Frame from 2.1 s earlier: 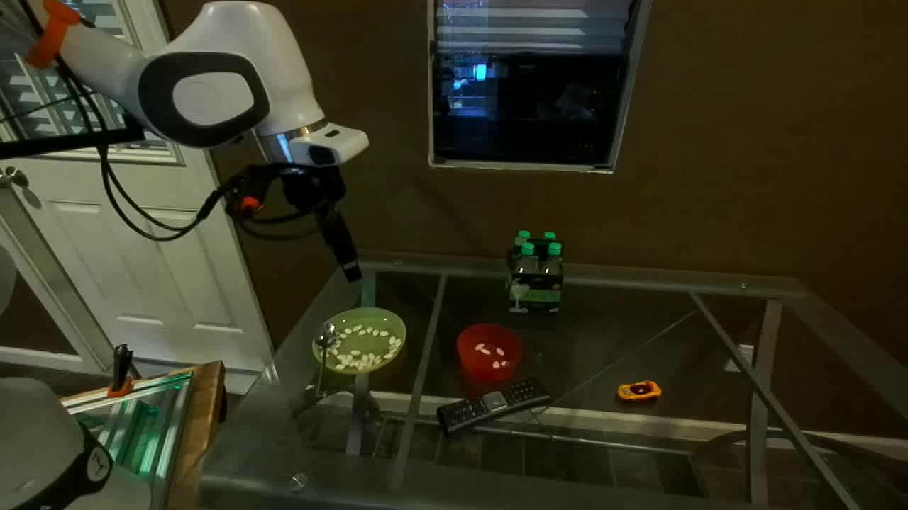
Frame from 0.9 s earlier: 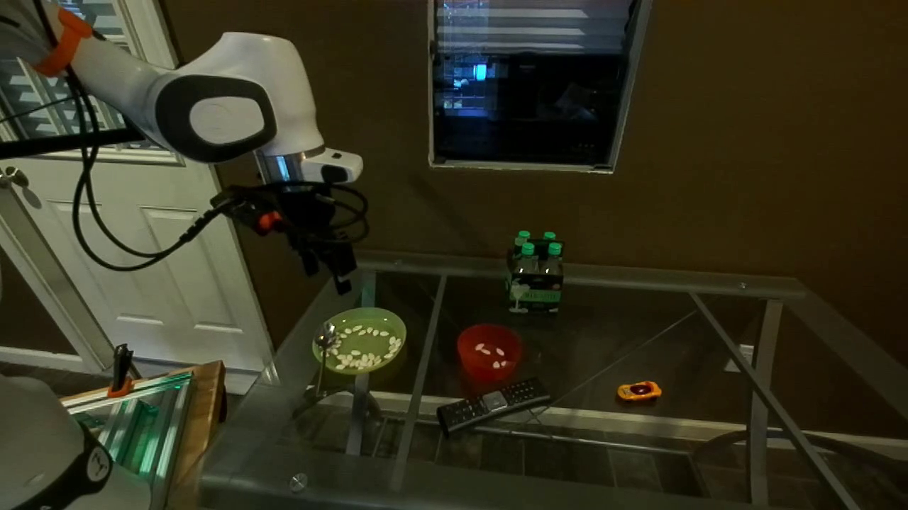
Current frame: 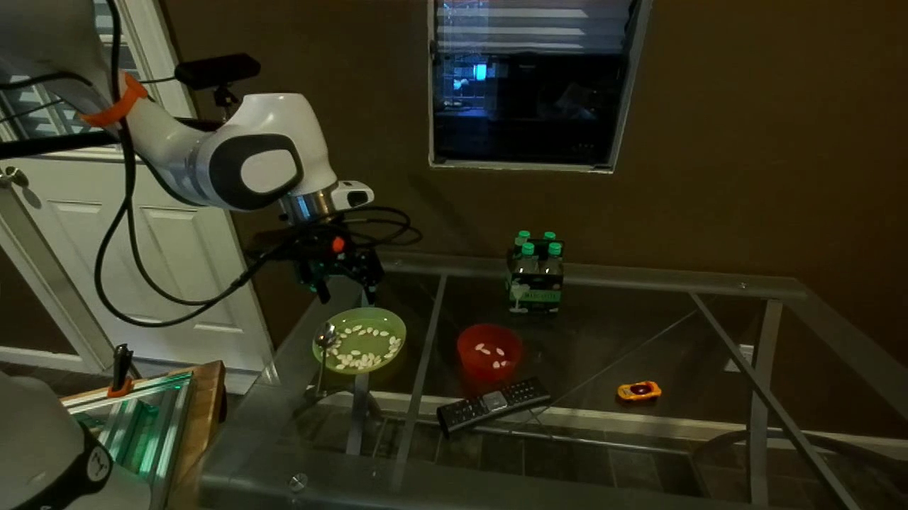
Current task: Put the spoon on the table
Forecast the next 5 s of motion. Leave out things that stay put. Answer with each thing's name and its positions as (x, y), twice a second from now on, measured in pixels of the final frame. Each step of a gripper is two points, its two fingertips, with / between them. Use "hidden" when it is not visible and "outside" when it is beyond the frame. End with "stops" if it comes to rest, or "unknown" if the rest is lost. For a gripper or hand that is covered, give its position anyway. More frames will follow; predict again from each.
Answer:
gripper: (372, 300)/(330, 299) (373, 300)/(330, 300) (373, 300)/(330, 300) (360, 311)/(317, 311) (353, 329)/(307, 329) (345, 342)/(303, 344) (335, 349)/(311, 350) (340, 350)/(316, 352) (340, 351)/(323, 352) stops

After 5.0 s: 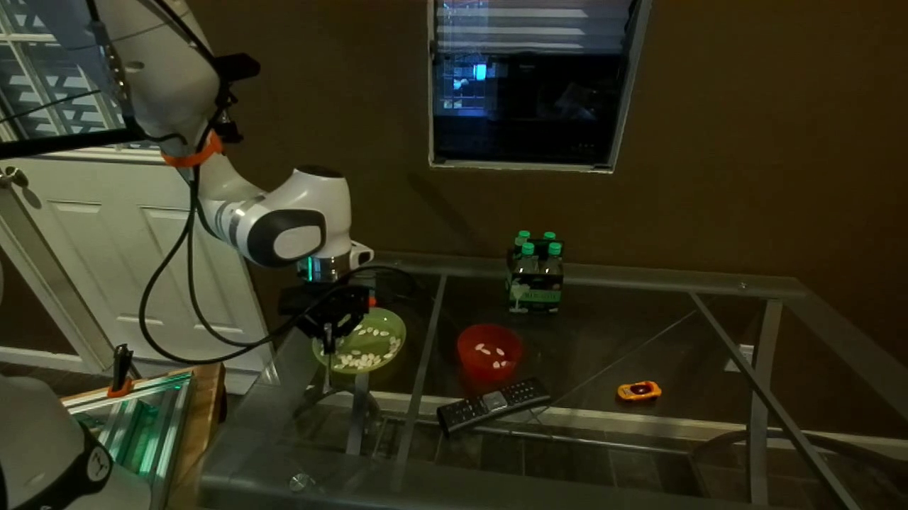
metal spoon: (328, 358) (326, 350) (349, 359) (358, 362) stops
gripper: (333, 350)/(329, 350) (336, 328)/(332, 328) (353, 309)/(349, 309) (353, 307)/(348, 307) (353, 307)/(348, 307) (353, 307)/(348, 307) (346, 328)/(331, 326) (362, 325)/(323, 325) (363, 325)/(321, 324) (364, 336)/(317, 337) (367, 342)/(329, 343)

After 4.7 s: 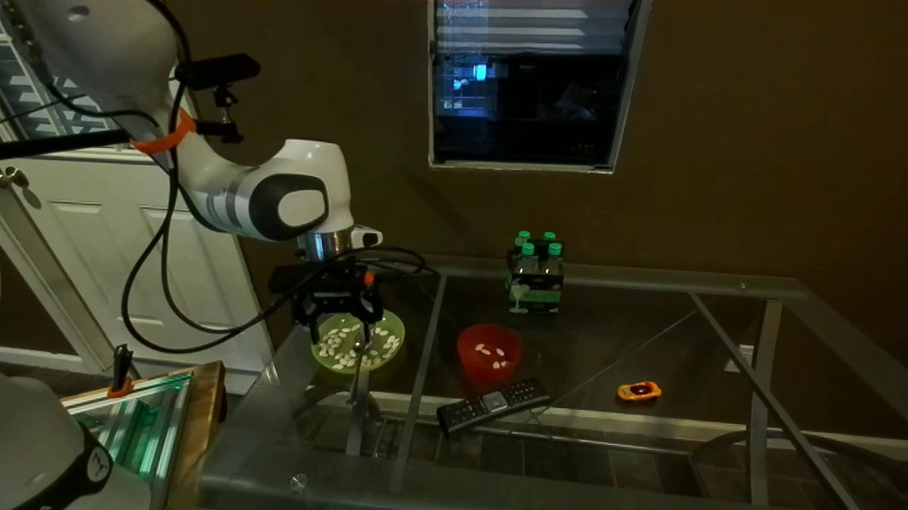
metal spoon: (359, 363) (358, 363) (358, 363) (357, 363) (357, 363) (359, 364) (360, 363) (360, 356) (376, 335) stops
gripper: (368, 338)/(320, 340) (362, 348)/(336, 348) (359, 356)/(350, 357) (366, 357)/(350, 358) (374, 357)/(354, 360) (374, 361)/(357, 362) (368, 361)/(363, 361) (365, 354)/(360, 354) (384, 332)/(379, 333) stops

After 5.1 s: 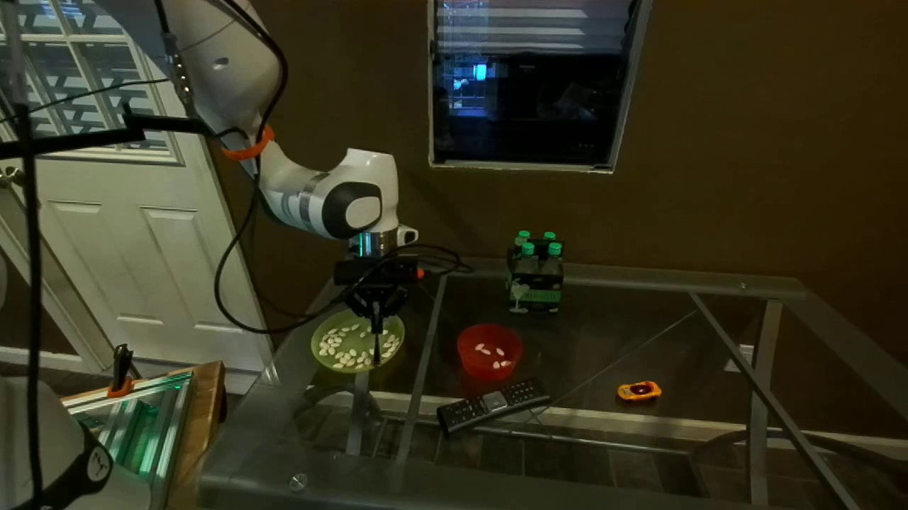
metal spoon: (377, 333) (375, 336) (375, 334) (375, 333) (374, 333) (371, 334) (376, 325) (382, 312) (389, 300) (405, 292) (413, 298)
gripper: (381, 331)/(376, 331) (378, 337)/(373, 337) (382, 336)/(366, 337) (391, 328)/(354, 331) (385, 331)/(356, 332) (378, 334)/(362, 335) (373, 334)/(369, 334) (376, 326)/(372, 326) (393, 303)/(389, 303) (409, 292)/(404, 293) (412, 290)/(408, 291)

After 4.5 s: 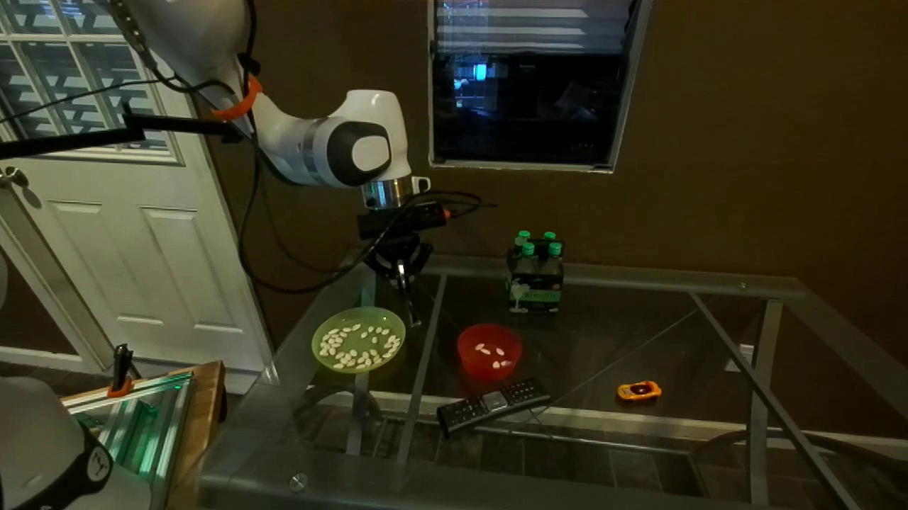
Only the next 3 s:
metal spoon: (406, 292) (414, 299) (422, 306) (428, 311) stops
gripper: (409, 292)/(404, 293) (413, 289)/(409, 290) (423, 291)/(419, 292) (426, 304)/(423, 305) (430, 310)/(427, 312) (433, 308)/(421, 311) (436, 277)/(403, 284)

